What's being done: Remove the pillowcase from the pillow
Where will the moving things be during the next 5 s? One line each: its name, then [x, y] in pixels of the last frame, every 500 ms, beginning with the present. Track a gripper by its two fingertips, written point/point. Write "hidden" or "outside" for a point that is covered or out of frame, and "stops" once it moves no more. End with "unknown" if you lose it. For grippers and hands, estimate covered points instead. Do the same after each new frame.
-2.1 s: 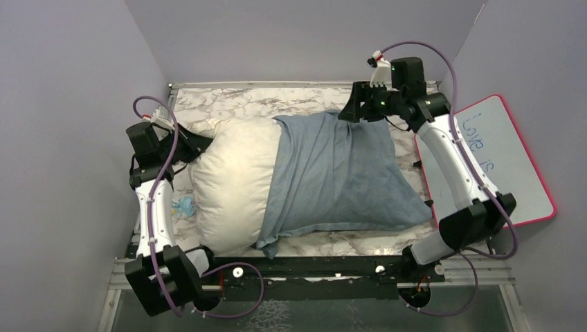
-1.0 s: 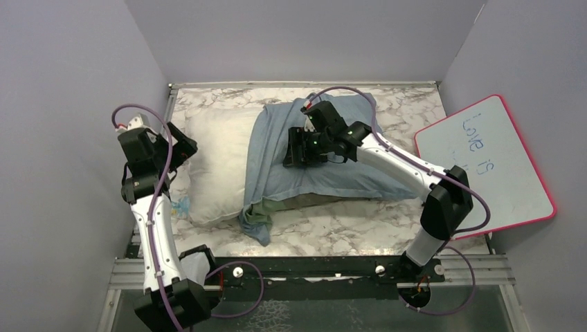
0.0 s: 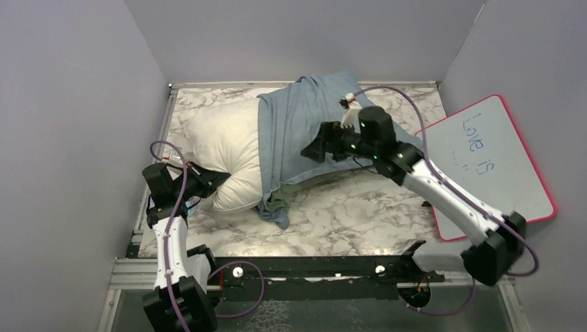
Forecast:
blue pillowcase: [324, 135] [324, 135] [324, 134] [326, 132] [326, 131] [326, 131] [331, 127] stops
robot's right gripper: [302, 152]/[321, 149] [313, 180]/[327, 186] [315, 172]/[321, 178] [335, 159]/[335, 159] [349, 155]/[351, 156] [309, 170]/[314, 175] [327, 168]/[327, 168] [338, 158]/[340, 159] [332, 156]/[342, 165] [312, 175]/[319, 183] [327, 165]/[327, 165]

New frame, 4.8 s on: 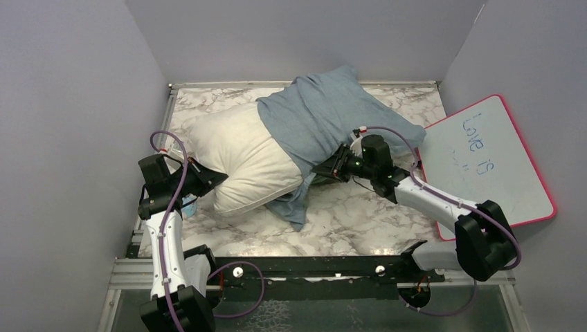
white pillow: [290, 143] [291, 142] [290, 142] [288, 142] [290, 141] [290, 146] [293, 155] [293, 156] [292, 154] [291, 152] [290, 150]
blue pillowcase: [331, 128] [336, 126] [336, 126] [335, 127] [343, 124] [342, 131] [341, 137] [341, 139] [338, 141] [335, 142] [332, 143]
robot's left gripper: [226, 175]/[226, 175] [227, 174]/[227, 174] [223, 169]/[223, 169] [223, 169]/[223, 169] [220, 167]/[220, 167] [209, 170]/[217, 164] [184, 136]/[203, 121] [258, 149]/[277, 146] [268, 179]/[287, 177] [246, 181]/[266, 174] [237, 179]/[262, 173]
robot's right gripper: [314, 169]/[315, 171] [348, 158]/[348, 158] [322, 172]/[331, 176] [306, 179]/[308, 180] [352, 156]/[352, 156] [339, 173]/[339, 173] [304, 202]/[304, 202] [310, 187]/[310, 187] [336, 179]/[350, 182] [367, 141]/[391, 150] [351, 173]/[367, 183]

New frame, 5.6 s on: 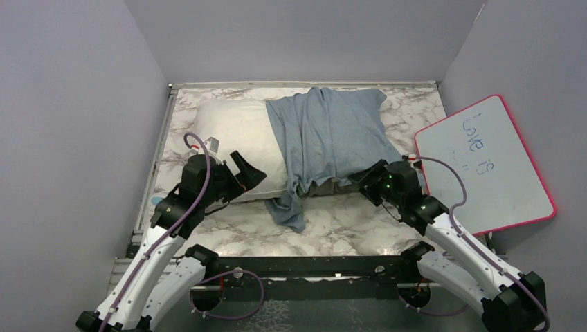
white pillow: [289, 147] [289, 147] [288, 143] [281, 144] [273, 148] stops
blue pillowcase: [328, 145] [328, 145] [327, 144] [319, 146] [311, 149] stops
robot's left gripper: [245, 185]/[265, 174] [256, 203]/[269, 186] [258, 175]/[259, 173] [250, 178]/[250, 178] [235, 180]/[235, 180] [236, 181]/[236, 181] [240, 178]/[240, 178] stops
robot's right gripper: [351, 176]/[360, 187] [349, 174]/[356, 185] [351, 172]/[358, 182] [358, 176]/[359, 178] [394, 162]/[395, 163] [356, 162]/[367, 171] [332, 186]/[341, 199] [330, 179]/[331, 180] [361, 162]/[361, 162] [343, 168]/[350, 174] [314, 178]/[323, 185]

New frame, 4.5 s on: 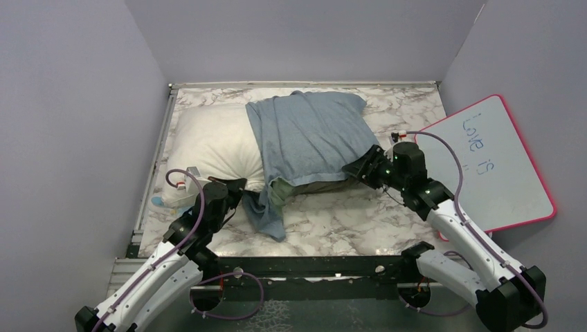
white pillow: [271, 148] [271, 148] [272, 147] [274, 147] [273, 149] [274, 149] [274, 150] [274, 151] [274, 154] [277, 166] [278, 172]
blue pillowcase: [309, 148] [308, 147] [311, 146] [315, 145] [313, 149] [315, 149] [317, 149] [319, 151] [321, 155] [324, 166] [325, 170]
robot's left gripper: [243, 179]/[243, 179] [244, 179]/[244, 179] [244, 176]/[244, 176] [248, 178]/[248, 178] [246, 178]/[246, 178] [245, 177]/[245, 177] [247, 178]/[247, 178] [244, 184]/[244, 184] [244, 186]/[244, 186] [229, 166]/[250, 154] [207, 136]/[232, 124]
robot's right gripper: [343, 168]/[351, 173] [314, 178]/[323, 185] [338, 166]/[338, 166] [361, 163]/[362, 164] [328, 170]/[342, 182] [309, 172]/[312, 174] [345, 163]/[345, 163] [341, 165]/[353, 169] [323, 111]/[338, 111] [318, 163]/[321, 162] [317, 179]/[319, 179]

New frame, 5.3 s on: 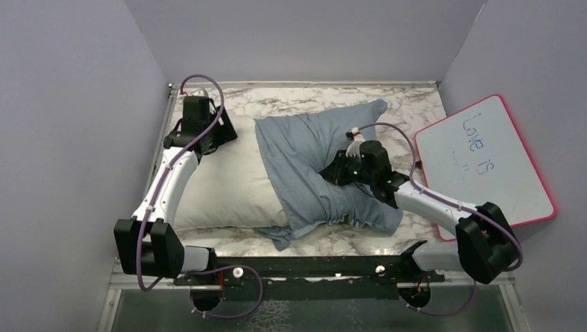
white pillow: [279, 173] [280, 181] [282, 189] [284, 191] stops
blue pillowcase: [326, 171] [326, 175] [327, 180] [332, 183] [335, 184] [338, 186] [340, 187] [342, 188] [345, 189] [353, 188] [352, 186]
robot's left gripper: [216, 141]/[235, 133] [230, 160]/[230, 160] [230, 166]/[230, 166] stops
robot's right gripper: [319, 176]/[321, 176] [323, 138]/[337, 136] [297, 124]/[313, 119] [337, 109]/[337, 109] [338, 103]/[352, 103] [295, 137]/[309, 131] [330, 119]/[330, 119] [330, 111]/[345, 109] [318, 138]/[318, 138] [338, 121]/[339, 121] [366, 103]/[392, 107]

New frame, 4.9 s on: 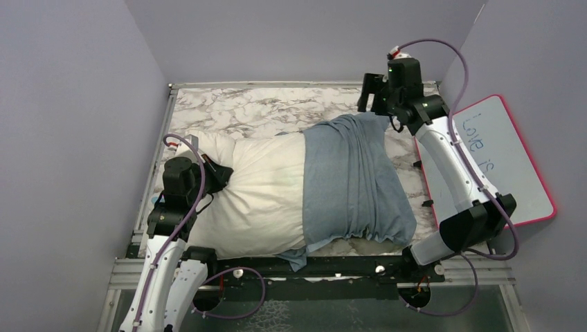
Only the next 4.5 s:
white pillow: [287, 192] [287, 192] [287, 190] [286, 190] [285, 189] [285, 189] [283, 190] [279, 190] [272, 185] [272, 182]
blue pillowcase: [352, 186] [352, 186] [351, 187] [348, 188] [347, 189] [345, 187] [342, 187] [338, 179] [323, 174] [320, 172]
robot's left gripper: [231, 169]/[231, 169] [229, 170]/[233, 168] [273, 150]/[296, 158] [269, 160]/[295, 166] [270, 171]/[292, 174] [277, 172]/[277, 172] [275, 174]/[275, 174] [262, 173]/[262, 173] [254, 161]/[254, 161] [255, 148]/[255, 148]
robot's right gripper: [360, 103]/[385, 106] [363, 129]/[367, 131] [355, 134]/[356, 135] [354, 136]/[355, 137] [353, 138]/[358, 140] [373, 109]/[394, 119] [371, 130]/[372, 132] [402, 93]/[405, 95] [364, 122]/[378, 128] [329, 192]/[341, 190]

